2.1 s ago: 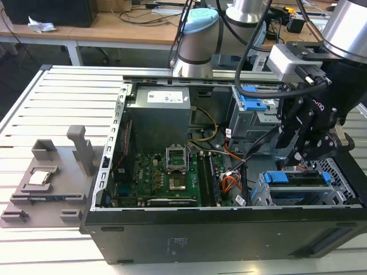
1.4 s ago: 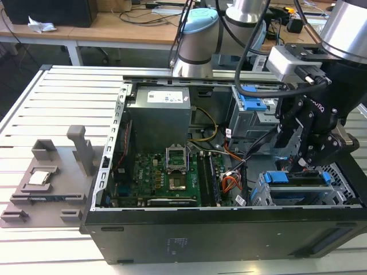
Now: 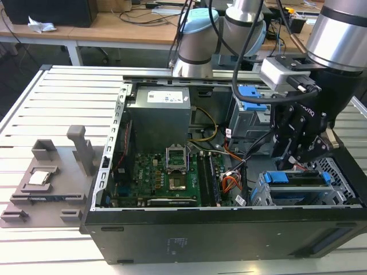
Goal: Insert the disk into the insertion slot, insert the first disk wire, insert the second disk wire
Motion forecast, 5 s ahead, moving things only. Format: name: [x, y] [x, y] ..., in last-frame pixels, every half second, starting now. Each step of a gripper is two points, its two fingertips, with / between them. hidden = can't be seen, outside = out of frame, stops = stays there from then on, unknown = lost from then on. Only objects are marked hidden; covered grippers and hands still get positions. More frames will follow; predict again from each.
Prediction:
blue SATA data cable: [282, 162] [282, 162] [283, 164] [283, 167] [283, 168] [283, 168] [285, 168] [286, 168] [288, 168] stops
red and black disk power cable: [295, 168] [295, 168] [294, 168] [294, 168] [294, 168] [294, 168] [292, 168] [290, 167] [288, 167] stops
gripper: [278, 156]/[286, 167] [278, 159]/[288, 170] [279, 161]/[288, 171] [282, 166]/[292, 176] [285, 169]/[289, 173] [286, 170]/[288, 172] [288, 169]/[290, 171] [289, 169]/[290, 171] [289, 168]/[291, 170] [292, 167]/[294, 168] [295, 166]/[297, 168]

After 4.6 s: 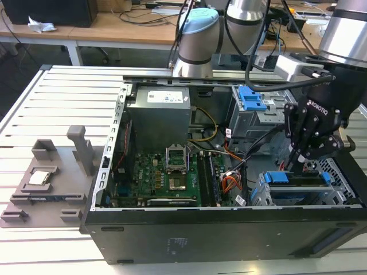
gripper: [294, 167]/[295, 168] [295, 166]/[297, 168] [296, 167]/[297, 168] [297, 168]/[298, 170] [297, 169]/[298, 171] [297, 171]/[298, 172] [299, 165]/[302, 170] [303, 161]/[303, 162] [304, 165]/[304, 165] [306, 170]/[306, 170] [307, 173]/[307, 173]

